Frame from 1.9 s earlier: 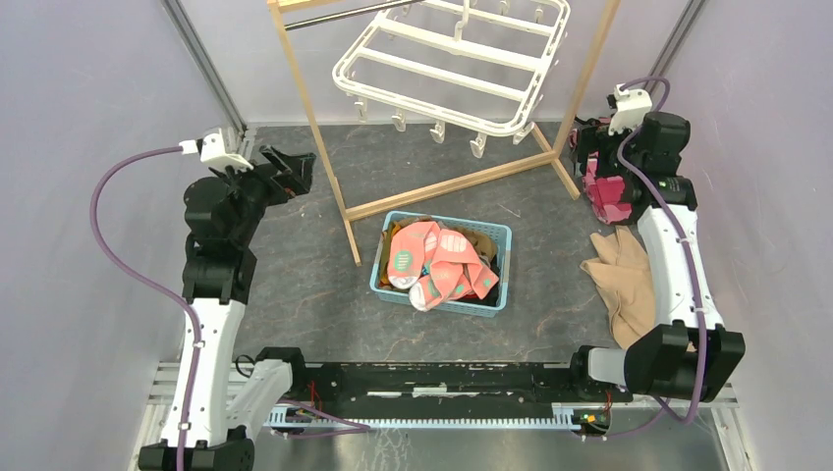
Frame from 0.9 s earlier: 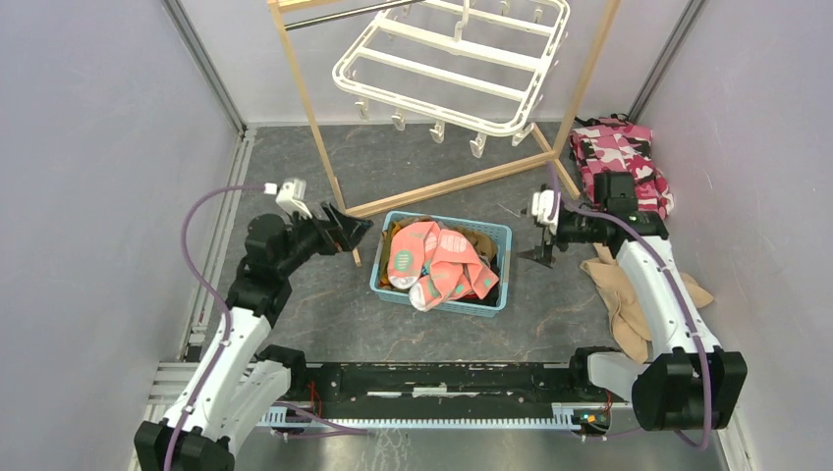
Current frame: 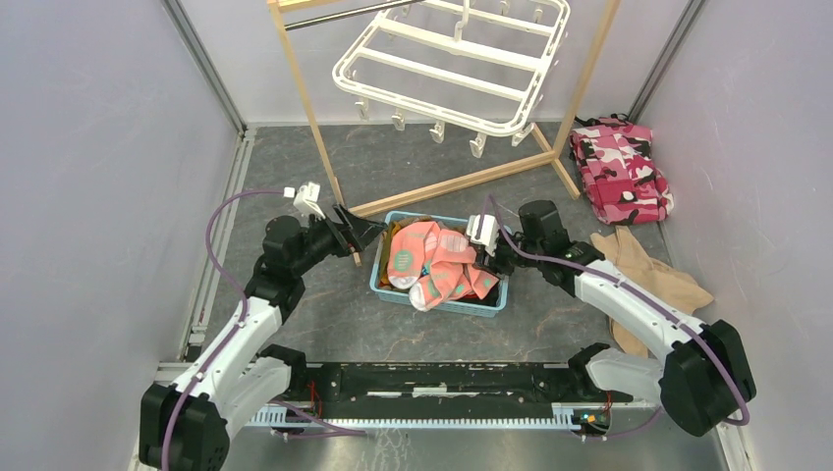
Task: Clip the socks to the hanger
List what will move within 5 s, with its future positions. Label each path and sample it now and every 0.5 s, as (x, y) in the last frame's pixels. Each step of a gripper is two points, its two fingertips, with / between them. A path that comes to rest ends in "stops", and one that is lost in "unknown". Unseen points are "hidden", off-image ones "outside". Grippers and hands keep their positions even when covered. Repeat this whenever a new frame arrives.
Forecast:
robot's left gripper: (367, 229)/(385, 225) (386, 223)/(402, 226) (404, 224)/(418, 247) (461, 264)/(475, 302) (464, 248)/(478, 273) (470, 255)/(475, 264) (458, 250)/(458, 250) (432, 244)/(432, 244) (439, 241)/(439, 241) stops
robot's right gripper: (473, 266)/(477, 251) (480, 255)/(480, 255) (481, 247)/(481, 247) (480, 251)/(480, 251) (482, 260)/(482, 260) (479, 264)/(479, 264) (480, 262)/(481, 245) (482, 287)/(478, 245) (463, 279)/(464, 240) (459, 261)/(463, 234) (455, 257)/(455, 257)

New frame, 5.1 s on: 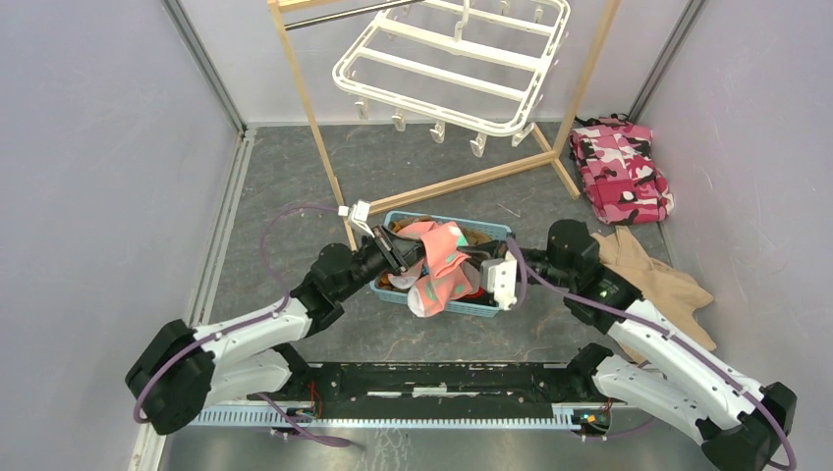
robot's left gripper: (432, 243)/(434, 243) (408, 225)/(427, 254) (451, 228)/(467, 262) (457, 218)/(469, 240) (466, 229)/(466, 229) (452, 222)/(452, 222) stops
robot's right gripper: (457, 250)/(457, 250) (479, 224)/(479, 224) (483, 224)/(483, 224) (482, 226)/(482, 226) (481, 226)/(482, 225) (486, 231)/(497, 184) (483, 198)/(502, 161) (469, 172)/(487, 149) (470, 157)/(491, 138) (465, 148)/(487, 131) (466, 139)/(486, 125)

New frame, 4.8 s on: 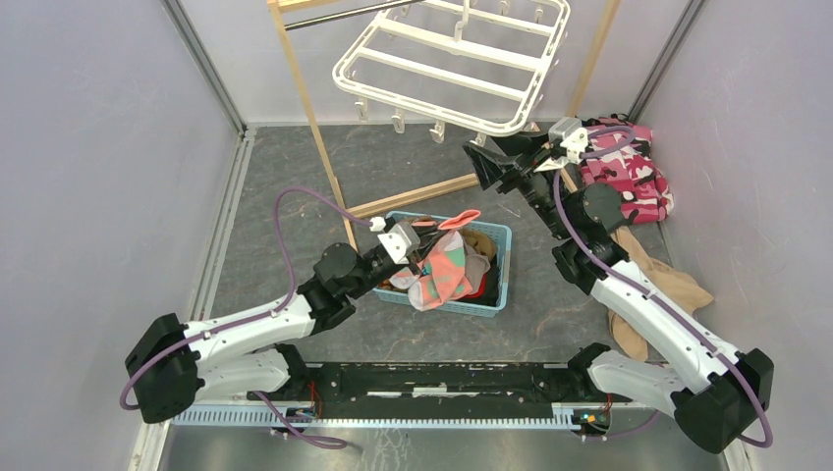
pink sock with green spots: (445, 264) (448, 258) (448, 251) (446, 246) (446, 245) (446, 244) (446, 241) stops
robot's left gripper: (449, 225)/(449, 225) (454, 220)/(454, 220) (458, 196)/(458, 196) (457, 187)/(457, 187) (455, 184)/(455, 184) (454, 183)/(454, 183) (451, 179)/(451, 179) (452, 180)/(452, 180) (447, 171)/(447, 171) stops
robot's right gripper: (466, 141)/(487, 126) (472, 133)/(480, 128) (469, 138)/(475, 133) (467, 139)/(474, 134) (467, 140)/(473, 134) (465, 141)/(471, 136) (465, 142)/(470, 136) (464, 143)/(469, 137) (462, 143)/(468, 137) (456, 147)/(472, 130) (456, 155)/(485, 124)

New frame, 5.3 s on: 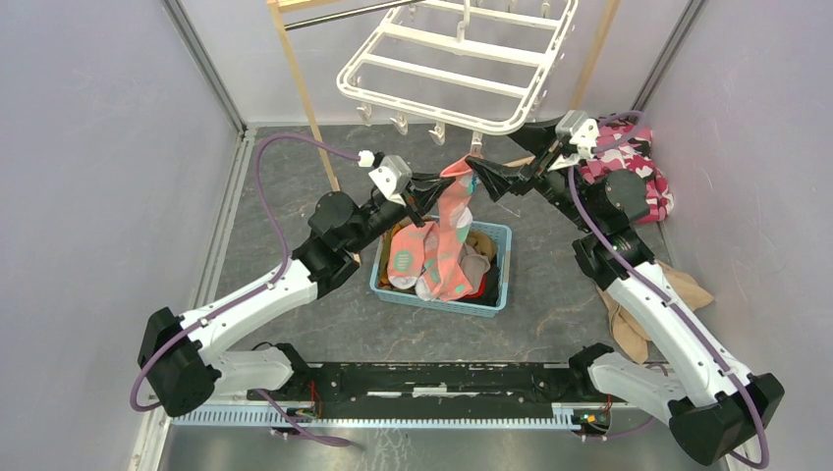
robot's right gripper: (469, 154)/(498, 123) (465, 156)/(491, 127) (456, 154)/(478, 124) (457, 145)/(476, 119) (453, 147)/(471, 119) (444, 156)/(464, 128) (442, 164)/(465, 135) (441, 160)/(466, 132) (440, 155)/(466, 127) (442, 150)/(466, 125) (444, 146)/(461, 127)

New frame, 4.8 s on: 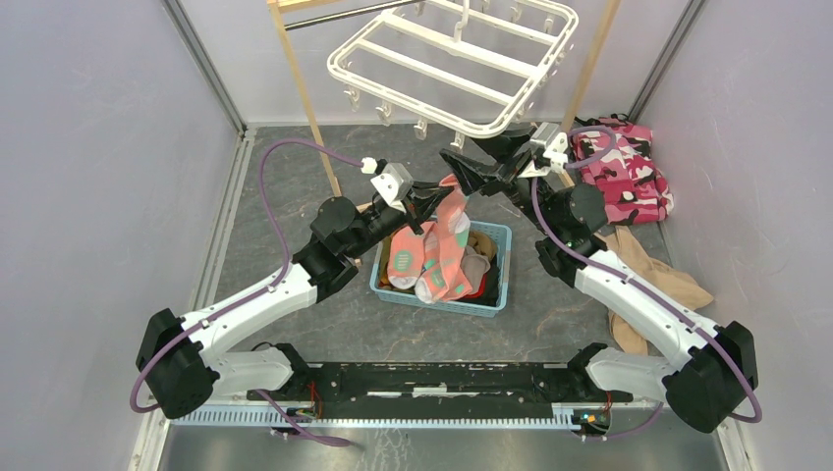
white clip hanger: (454, 59) (454, 59) (455, 59) (458, 57) (468, 53) (481, 50) (489, 49) (497, 48) stops
robot's left gripper: (452, 185)/(452, 185) (452, 185)/(452, 185) (447, 182)/(447, 182) (433, 173)/(433, 173) stops
robot's right gripper: (443, 148)/(463, 126) (449, 140)/(456, 131) (448, 140)/(454, 133) (447, 136)/(454, 129) (450, 129)/(457, 123) stops

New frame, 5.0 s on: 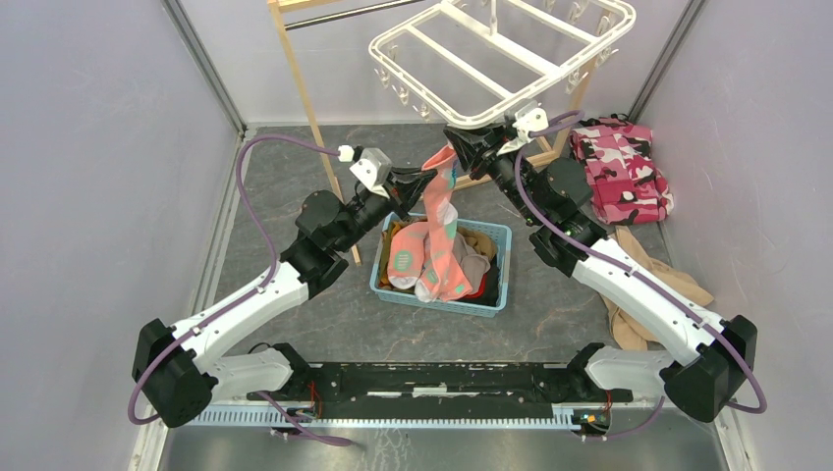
pink sock with green spots: (441, 232) (443, 231) (444, 228) (445, 227) (447, 224) (452, 229) (458, 234) stops
white clip hanger: (500, 47) (498, 48) (497, 48) (497, 48) (490, 48) stops
robot's left gripper: (435, 168)/(435, 168) (435, 166)/(435, 166) (438, 161)/(438, 161) (440, 158)/(440, 158) (441, 158)/(441, 158) (423, 158)/(443, 178) (406, 212)/(431, 226) (401, 241)/(424, 244) (418, 234)/(439, 241) (415, 225)/(433, 232) (424, 232)/(424, 232)
robot's right gripper: (449, 125)/(457, 120) (448, 125)/(456, 120) (449, 126)/(456, 120) (448, 126)/(456, 121) (440, 138)/(470, 114) (465, 183)/(499, 144) (490, 234)/(518, 200) (494, 264)/(518, 234) (499, 265)/(516, 242) stops

